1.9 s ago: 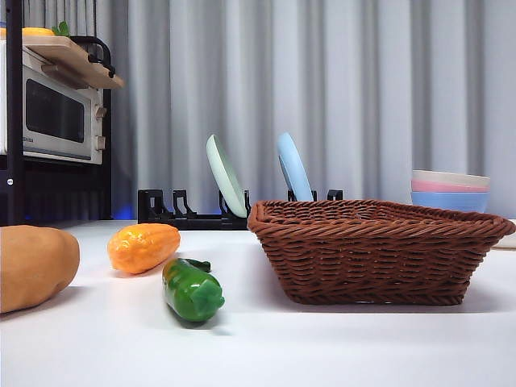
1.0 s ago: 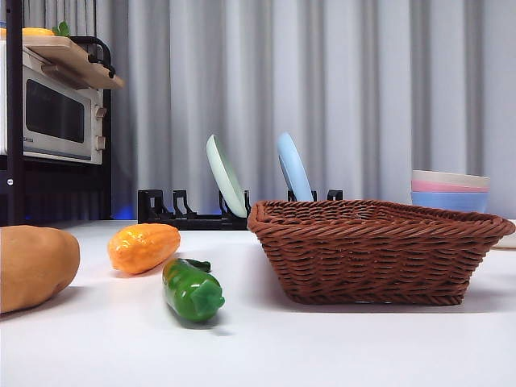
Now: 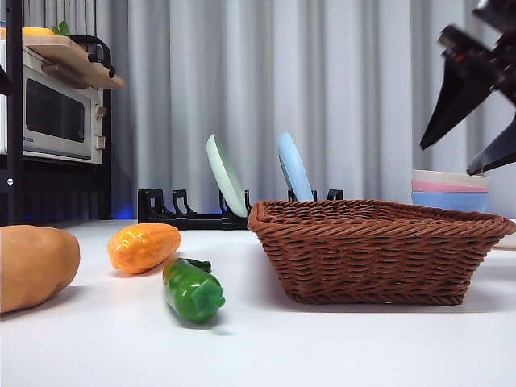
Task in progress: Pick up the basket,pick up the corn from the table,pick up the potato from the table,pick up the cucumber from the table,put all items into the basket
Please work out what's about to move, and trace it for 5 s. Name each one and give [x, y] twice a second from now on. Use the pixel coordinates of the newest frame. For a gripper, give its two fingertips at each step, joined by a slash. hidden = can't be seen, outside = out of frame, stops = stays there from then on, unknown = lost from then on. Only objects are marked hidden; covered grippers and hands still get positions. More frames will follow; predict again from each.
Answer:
brown wicker basket: [381, 252] [381, 252] [392, 236] [406, 147] [412, 125] [411, 133] [377, 137] [371, 138] [370, 134] [370, 134] [374, 138]
orange-yellow corn cob: [143, 248] [143, 248] [143, 248] [143, 248] [143, 248] [168, 70] [288, 66] [325, 116] hidden hidden hidden
left gripper: [0, 125]/[12, 94] [0, 126]/[11, 95] [1, 124]/[40, 94] [92, 183]/[146, 165] [121, 236]/[175, 234] [142, 66]/[196, 64] [262, 64]/[323, 56] [285, 107]/[369, 88] outside outside [0, 179]/[78, 178]
right gripper: [422, 148]/[468, 173] [409, 211]/[458, 227] [416, 205]/[438, 211] [437, 116]/[451, 120] [448, 91]/[462, 97] [439, 101]/[452, 106] [400, 106]/[414, 111] [394, 105]/[407, 110] [394, 99]/[407, 104] [395, 99]/[408, 104] [401, 103]/[414, 108]

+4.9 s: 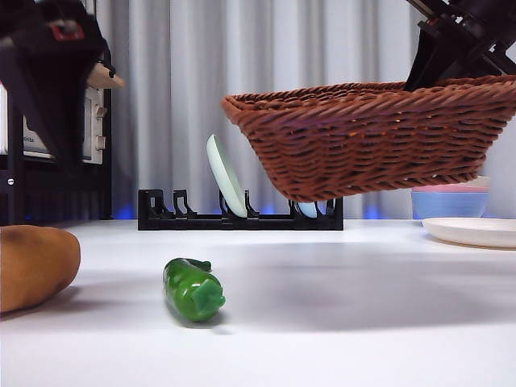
brown wicker basket: [374, 138] [374, 139] [369, 139] [355, 138] [350, 140] [375, 131] [396, 126] [404, 127] [404, 127] [366, 128] [334, 126]
orange-yellow corn cob: hidden hidden hidden hidden [298, 129] [335, 128] [365, 127] [376, 128] [376, 128] [327, 123] [289, 112]
tan potato: [29, 268] [38, 221] [44, 190] hidden [279, 112] [313, 110] [343, 110] [358, 112] [358, 112] [309, 105] [276, 94]
green cucumber: [193, 289] [193, 289] [193, 289] [193, 289] [193, 289] [193, 289] [193, 289] [178, 289] [156, 108] hidden hidden
left gripper: [0, 177]/[76, 176] [0, 186]/[85, 188] [0, 192]/[91, 196] outside [239, 114]/[346, 85] [129, 83]/[222, 45] [83, 149]/[171, 114] [129, 291]/[199, 281] outside outside [246, 82]/[289, 66]
right gripper: [401, 102]/[414, 107] [400, 104]/[413, 109] [394, 103]/[406, 108] [378, 99]/[391, 104] [370, 99]/[384, 104] [400, 100]/[412, 104] [425, 101]/[437, 105] [437, 102]/[448, 106] [437, 102]/[448, 106] [389, 100]/[402, 104] [360, 89]/[373, 94]

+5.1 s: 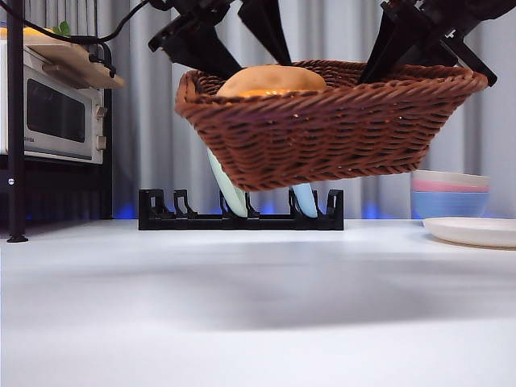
brown wicker basket: [329, 125] [293, 203] [289, 251] stops
orange-yellow corn cob: [282, 110] [255, 189] hidden hidden hidden hidden hidden hidden hidden hidden hidden
tan potato: [271, 92] [257, 178] [255, 221] stops
right gripper: [356, 86]/[369, 91] [343, 172]/[361, 178] [337, 186]/[387, 203] [390, 7]/[426, 26] outside outside outside outside outside outside outside

